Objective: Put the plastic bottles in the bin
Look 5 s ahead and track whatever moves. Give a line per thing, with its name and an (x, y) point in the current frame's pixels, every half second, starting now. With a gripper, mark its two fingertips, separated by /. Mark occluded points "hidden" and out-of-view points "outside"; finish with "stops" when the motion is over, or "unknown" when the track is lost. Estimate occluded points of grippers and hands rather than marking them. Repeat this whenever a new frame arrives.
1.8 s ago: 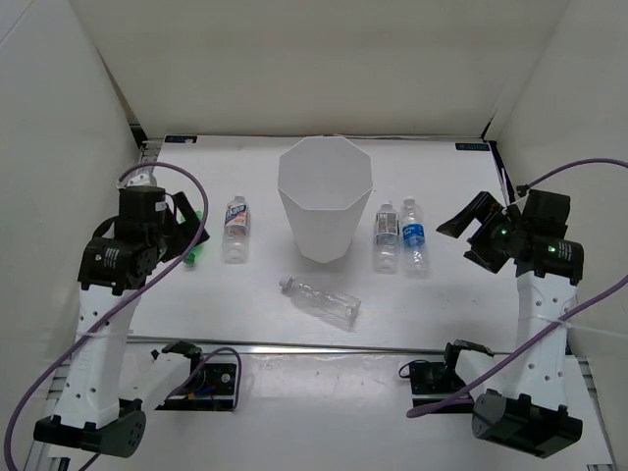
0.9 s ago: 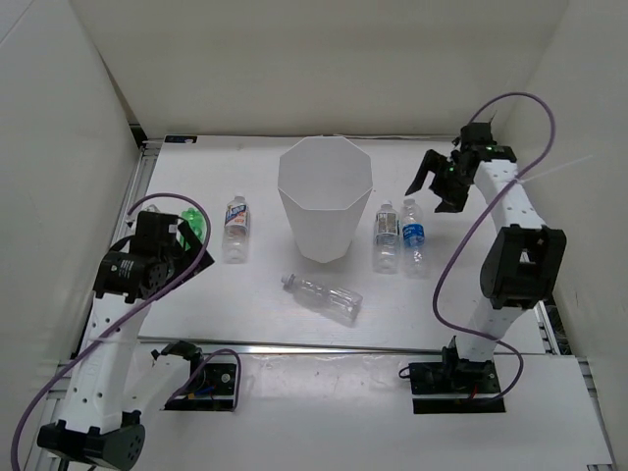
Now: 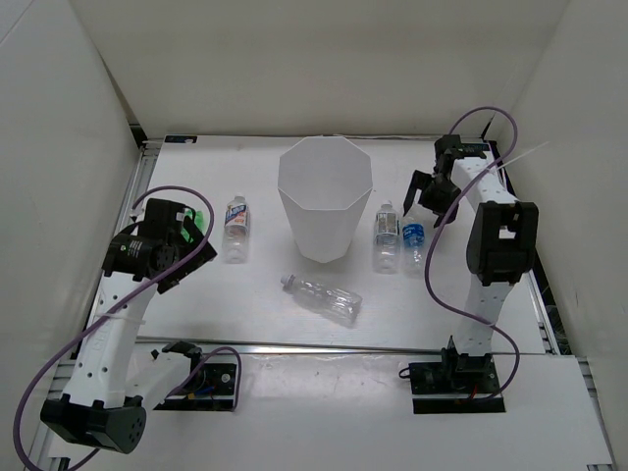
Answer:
clear bottle with blue label: (413, 236) (416, 239) (415, 228) (395, 155) (364, 121) (318, 190) (321, 223) hidden hidden hidden hidden
clear bottle with dark and white label: (387, 237) (387, 237) (387, 237) (387, 237) (387, 237) (387, 237) (386, 237) (385, 237) (384, 235) (412, 194) (400, 122)
robot's left gripper: (177, 280)/(209, 258) (178, 283)/(210, 261) (181, 289)/(213, 267) (194, 278)/(224, 257) (195, 279)/(225, 259) (193, 282)/(225, 263) (195, 289)/(227, 271) (199, 291)/(229, 272) (196, 298)/(226, 277) (198, 296)/(228, 275) (205, 288)/(234, 269)
robot's right gripper: (406, 216)/(434, 226) (408, 232)/(431, 240) (416, 234)/(434, 241) (446, 95)/(458, 110) (345, 113)/(355, 120) (327, 132)/(352, 137) (417, 163)/(445, 181) (378, 214)/(406, 227) (372, 229)/(395, 236) (395, 202)/(413, 209) (414, 95)/(426, 104)

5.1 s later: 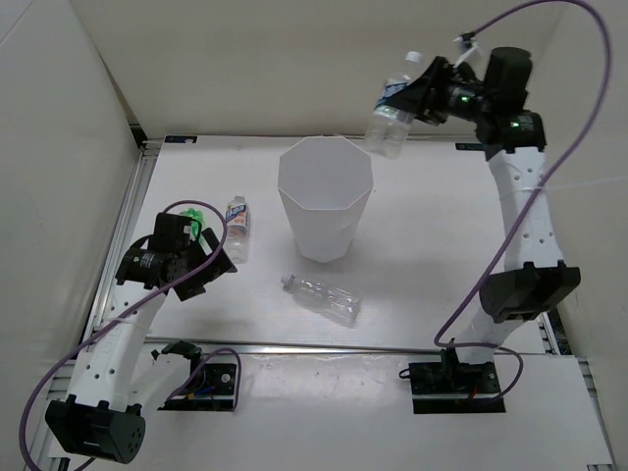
clear bottle with dark and white label: (395, 106) (323, 164) (309, 174) stops
green bottle: (191, 235) (191, 235) (191, 235) (191, 235) (192, 235) (194, 233) (195, 221) (200, 118) (295, 99) (331, 141) (325, 178)
robot's left gripper: (205, 288)/(234, 269) (202, 292)/(232, 273) (166, 244)/(198, 222) (178, 227)/(204, 212) (167, 240)/(192, 223) (186, 244)/(207, 228) (190, 230)/(204, 217) (193, 123)/(204, 103) (303, 102)/(316, 89) (341, 158)/(367, 152) (206, 128)/(237, 106)
robot's right gripper: (386, 100)/(398, 107) (320, 119)/(340, 123) (387, 117)/(417, 127) (387, 170)/(418, 179) (394, 164)/(425, 171) (398, 166)/(429, 173) (398, 171)/(430, 179) (396, 174)/(427, 181) (396, 186)/(427, 195) (398, 190)/(429, 199) (396, 197)/(427, 206)

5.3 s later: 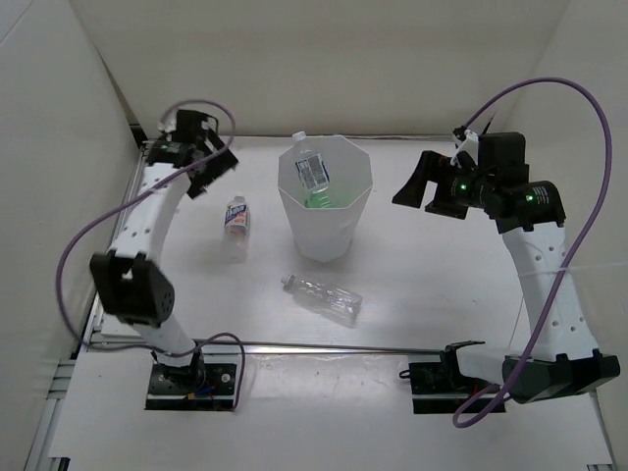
clear bottle with orange and blue label: (237, 230) (235, 230) (231, 190) (259, 110) (313, 115) (342, 172) stops
clear unlabeled bottle: (323, 298) (323, 298) (323, 298) (323, 298) (323, 298) (323, 298) (323, 298) (323, 298) (323, 298) (317, 299) (293, 289)
robot's left gripper: (205, 189)/(231, 168) (220, 241)/(247, 229) (227, 242)/(245, 234) (237, 108)/(255, 94) (323, 168)/(344, 168) (329, 170)/(361, 175) (196, 163)/(233, 147) (206, 207)/(243, 195) stops
robot's right gripper: (395, 199)/(425, 207) (396, 198)/(427, 204) (398, 204)/(430, 209) (395, 201)/(426, 207) (396, 203)/(426, 209) (396, 210)/(427, 216) (375, 277)/(403, 269) (345, 314)/(366, 287) (332, 312)/(348, 283) (327, 321)/(336, 299) (314, 307)/(323, 289)

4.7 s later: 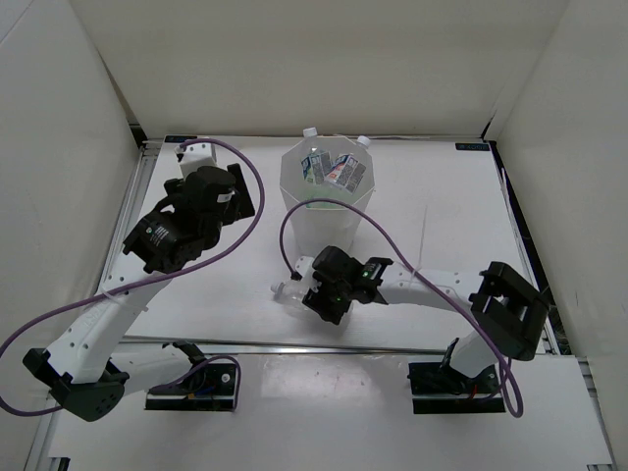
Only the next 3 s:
clear unlabeled bottle: (313, 300) (276, 279) (304, 162) (313, 155) (304, 163) (310, 174) (310, 174)
robot's left gripper: (203, 205)/(242, 195) (200, 203)/(240, 193) (173, 202)/(213, 186) (164, 207)/(204, 190) (160, 209)/(200, 193) (161, 208)/(202, 192) (181, 215)/(220, 202)
robot's right gripper: (323, 317)/(331, 299) (298, 300)/(306, 279) (302, 185)/(320, 165) (311, 166)/(330, 153) (302, 184)/(328, 168) (339, 139)/(378, 124) (409, 163)/(446, 172)

